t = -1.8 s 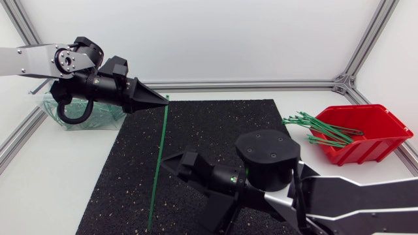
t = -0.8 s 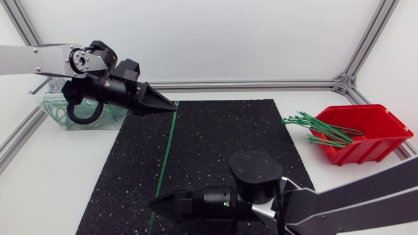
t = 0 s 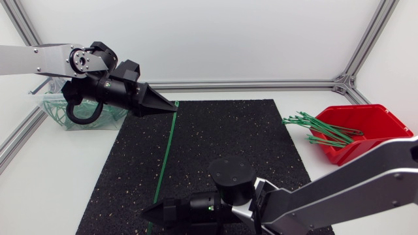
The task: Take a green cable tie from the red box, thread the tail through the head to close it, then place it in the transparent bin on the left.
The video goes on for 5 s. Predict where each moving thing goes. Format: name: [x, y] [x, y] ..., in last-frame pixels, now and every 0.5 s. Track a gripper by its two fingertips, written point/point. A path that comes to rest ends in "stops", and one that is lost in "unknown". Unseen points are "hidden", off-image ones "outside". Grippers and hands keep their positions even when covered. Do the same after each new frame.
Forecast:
green cable tie: [163, 168] [163, 168] [163, 168] [163, 168] [163, 168] [163, 168] [163, 167] [163, 167] [164, 166] [166, 159] [168, 152]
robot's right gripper: [156, 211]/[139, 214] [152, 215]/[143, 216] [150, 217]/[143, 218] [153, 212]/[149, 212] [153, 211]/[150, 212] [150, 210]/[150, 210] [154, 208]/[149, 208] [155, 208]/[148, 208] [154, 213]/[148, 214] [152, 213]/[150, 213] [153, 194]/[153, 194]

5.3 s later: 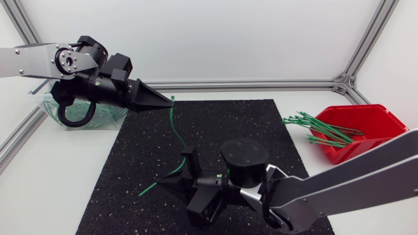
green cable tie: [170, 148] [182, 148] [182, 159] [176, 159] [183, 150] [190, 142] [193, 136] [192, 131] [194, 127] [196, 126] [191, 132]
robot's left gripper: [173, 107]/[173, 107] [186, 100]/[186, 100] [165, 97]/[165, 97] [161, 93]/[161, 93] [168, 99]/[168, 99] [171, 101]/[171, 101] [172, 108]/[172, 108] stops
robot's right gripper: [157, 182]/[157, 182] [171, 182]/[171, 182] [173, 212]/[173, 212] [170, 222]/[170, 222] [187, 200]/[187, 200] [194, 172]/[194, 172] [194, 142]/[194, 142] [185, 130]/[185, 130] [184, 114]/[184, 114] [193, 107]/[193, 107] [192, 138]/[192, 138]

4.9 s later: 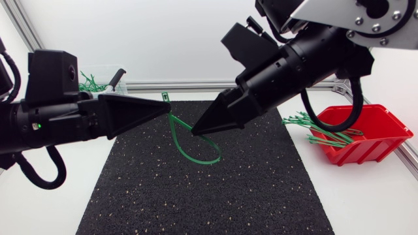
green cable tie: [190, 133] [193, 131] [193, 132] [197, 134] [201, 136] [202, 140] [208, 141] [212, 143] [205, 143] [198, 143] [191, 143]
robot's left gripper: [171, 109]/[171, 109] [171, 109]/[171, 109] [171, 109]/[171, 109] [173, 112]/[173, 112] [173, 114]/[173, 114] [174, 114]/[174, 114] [175, 115]/[175, 115] stops
robot's right gripper: [190, 134]/[190, 134] [197, 134]/[197, 134] [196, 144]/[196, 144] [203, 146]/[203, 146] [205, 141]/[205, 141] [219, 135]/[219, 135] [237, 133]/[237, 133] [216, 133]/[216, 133] [190, 146]/[190, 146] [173, 136]/[173, 136] [169, 125]/[169, 125]

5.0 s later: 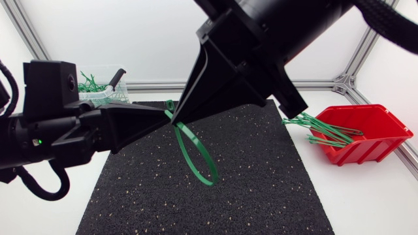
green cable tie: [191, 143] [188, 132] [189, 130] [192, 130] [193, 130] [193, 129] [192, 129] [192, 130] [192, 131] [193, 131] [191, 128]
robot's left gripper: [176, 117]/[176, 117] [172, 111]/[172, 111] [176, 108]/[176, 108] [182, 113]/[182, 113] [177, 107]/[177, 107] [177, 107]/[177, 107] [177, 108]/[177, 108] [176, 107]/[176, 107] [177, 108]/[177, 108] [178, 109]/[178, 109] [174, 105]/[174, 105]
robot's right gripper: [169, 125]/[169, 125] [163, 100]/[163, 100] [169, 96]/[169, 96] [173, 103]/[173, 103] [174, 104]/[174, 104] [172, 100]/[172, 100] [171, 99]/[171, 99] [167, 106]/[167, 106] [169, 103]/[169, 103] [174, 105]/[174, 105] [171, 99]/[171, 99]

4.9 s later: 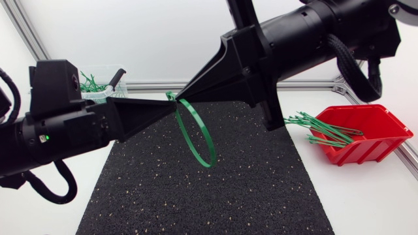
green cable tie: [193, 129] [185, 125] [181, 120] [184, 119] [185, 125] [181, 128] [180, 132] [177, 135] [153, 116] [95, 70] [65, 35]
robot's left gripper: [176, 107]/[177, 107] [170, 103]/[170, 103] [167, 100]/[167, 99] [173, 109]/[174, 109] [173, 108]/[173, 108] [171, 110]/[171, 110] [170, 114]/[170, 114] [167, 121]/[167, 121] [144, 105]/[144, 105] [79, 60]/[79, 60] [44, 17]/[45, 17]
robot's right gripper: [172, 100]/[172, 100] [168, 105]/[168, 105] [162, 100]/[162, 100] [156, 79]/[156, 79] [159, 91]/[159, 91] [157, 98]/[157, 98] [155, 102]/[155, 102] [165, 100]/[183, 126] [215, 99]/[247, 136] [249, 112]/[284, 128] [278, 107]/[315, 117]

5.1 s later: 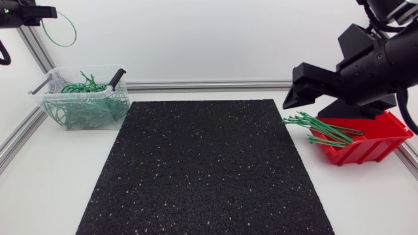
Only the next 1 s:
green cable tie: [59, 28] [85, 76] [91, 79]
robot's left gripper: [40, 14]/[42, 14] [57, 55]/[80, 57] [18, 27]/[57, 30]
robot's right gripper: [278, 107]/[316, 117] [282, 116]/[321, 124] [313, 108]/[355, 117]

